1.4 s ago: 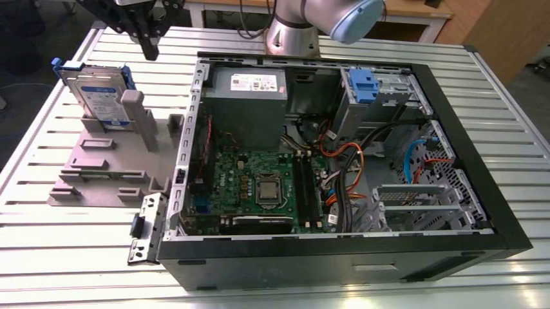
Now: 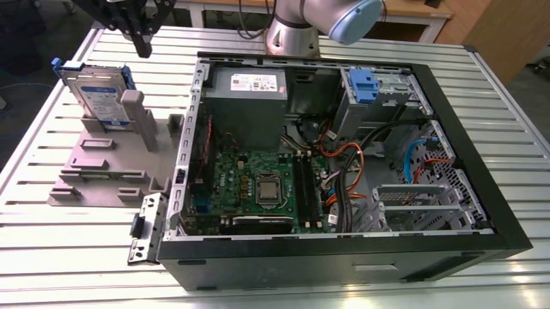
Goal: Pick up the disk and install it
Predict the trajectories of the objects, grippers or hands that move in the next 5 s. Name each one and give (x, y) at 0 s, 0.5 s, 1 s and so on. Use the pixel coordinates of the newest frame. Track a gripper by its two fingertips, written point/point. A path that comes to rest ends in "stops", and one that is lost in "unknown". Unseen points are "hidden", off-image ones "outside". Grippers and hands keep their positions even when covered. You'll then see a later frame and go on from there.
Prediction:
gripper: (148, 54)/(147, 54) (145, 53)/(145, 53) (143, 52)/(143, 52) (140, 52)/(140, 52) (137, 51)/(137, 51) (134, 50)/(134, 50) (132, 49)/(131, 49) (129, 47)/(129, 47) (126, 46)/(126, 46) (123, 45)/(122, 45) (118, 45)/(118, 45)

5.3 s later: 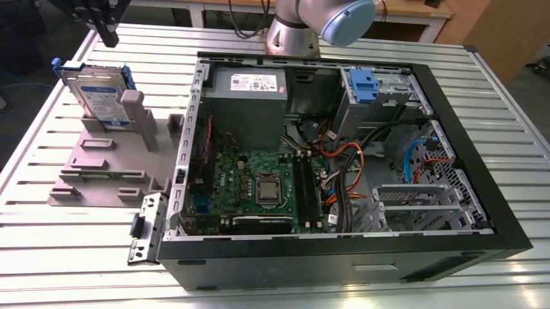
gripper: (115, 44)/(115, 44) (110, 44)/(110, 44) (108, 44)/(108, 44) (107, 44)/(107, 44) (102, 44)/(102, 44) (94, 44)/(94, 44) (88, 44)/(87, 43) (82, 43)/(82, 43) (77, 43)/(77, 43) (72, 43)/(72, 43) (67, 43)/(67, 43)

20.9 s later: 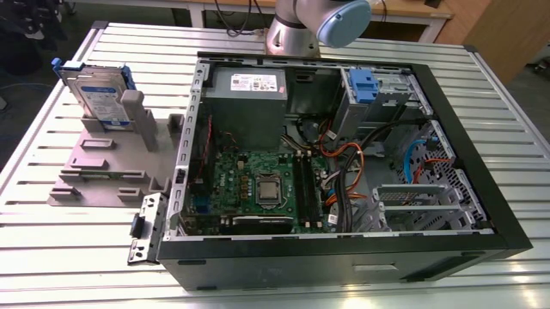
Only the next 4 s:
gripper: (62, 41)/(54, 50) (64, 37)/(50, 52) (66, 33)/(46, 55) (67, 36)/(49, 57) (70, 41)/(52, 62) (71, 45)/(55, 67) (72, 48)/(58, 70) (74, 51)/(60, 73) (75, 52)/(62, 73)

